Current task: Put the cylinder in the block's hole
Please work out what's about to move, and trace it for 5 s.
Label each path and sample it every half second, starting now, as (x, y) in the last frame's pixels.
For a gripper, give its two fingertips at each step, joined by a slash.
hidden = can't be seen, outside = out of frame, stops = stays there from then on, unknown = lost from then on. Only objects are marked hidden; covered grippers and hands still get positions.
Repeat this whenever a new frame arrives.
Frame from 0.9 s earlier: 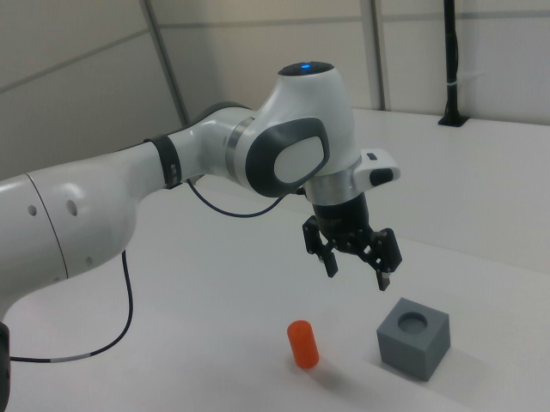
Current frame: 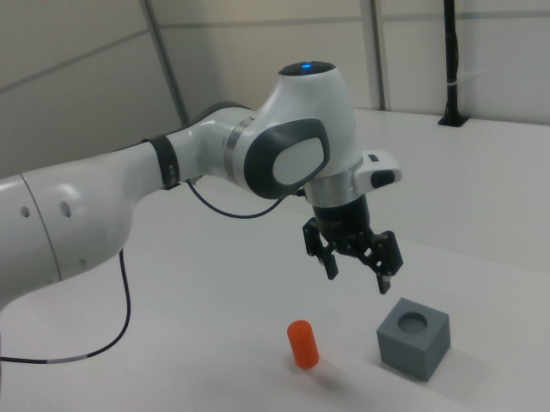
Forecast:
orange cylinder: (302, 344) (302, 344) (302, 344) (302, 344) (302, 344) (329, 317) (356, 289) (376, 291) (394, 301) (412, 312) (412, 312)
gripper: (385, 290)/(338, 277) (346, 300)/(300, 290) (312, 311)/(267, 305) (327, 329)/(283, 324) (322, 341)/(288, 339) (315, 342)/(292, 341) (355, 292)/(331, 288) (410, 312)/(384, 304) (420, 320)/(394, 312) (430, 306)/(387, 293) (385, 297)/(335, 282)

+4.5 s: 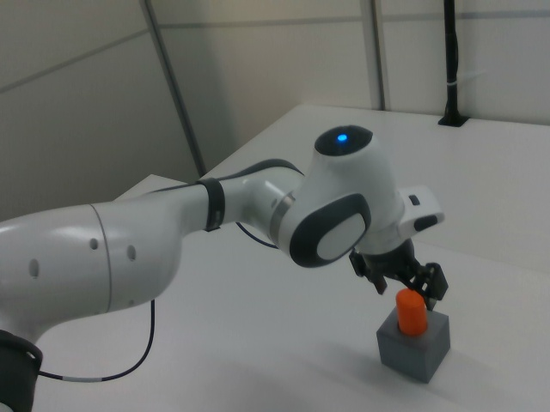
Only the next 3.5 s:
gripper: (430, 306)/(387, 293) (385, 297)/(335, 282) (380, 290)/(329, 276) stops

